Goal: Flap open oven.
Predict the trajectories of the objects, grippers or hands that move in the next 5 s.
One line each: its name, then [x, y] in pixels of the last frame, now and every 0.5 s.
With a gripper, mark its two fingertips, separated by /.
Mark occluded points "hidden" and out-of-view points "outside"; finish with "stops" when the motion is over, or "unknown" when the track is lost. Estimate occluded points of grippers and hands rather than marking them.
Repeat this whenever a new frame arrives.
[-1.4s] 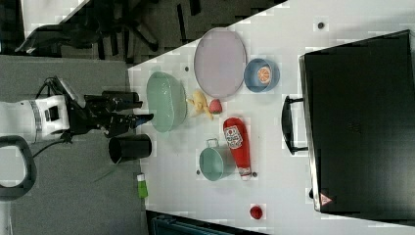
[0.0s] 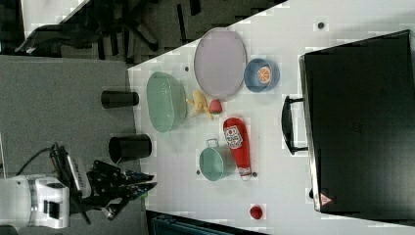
oven door with black handle: [303, 124] [303, 124] [303, 124] [303, 124] [303, 124] [303, 124] [302, 124] [297, 123] [291, 122] stops
black robot gripper: [157, 184]/[154, 177] [203, 173]/[198, 166] [247, 158]/[243, 152] [279, 137]/[278, 134] [289, 135]/[288, 132] [299, 132]/[297, 130] [303, 131]/[302, 128] [291, 131]/[290, 129] [279, 132]/[279, 129] [251, 129]/[249, 126] [219, 126]/[216, 121]

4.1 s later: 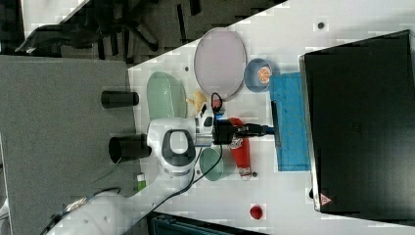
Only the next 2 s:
black robot gripper: [278, 132]/[277, 129] [246, 129]/[244, 125] [214, 125]/[211, 121] [182, 122]/[178, 116] [144, 140]/[147, 130]

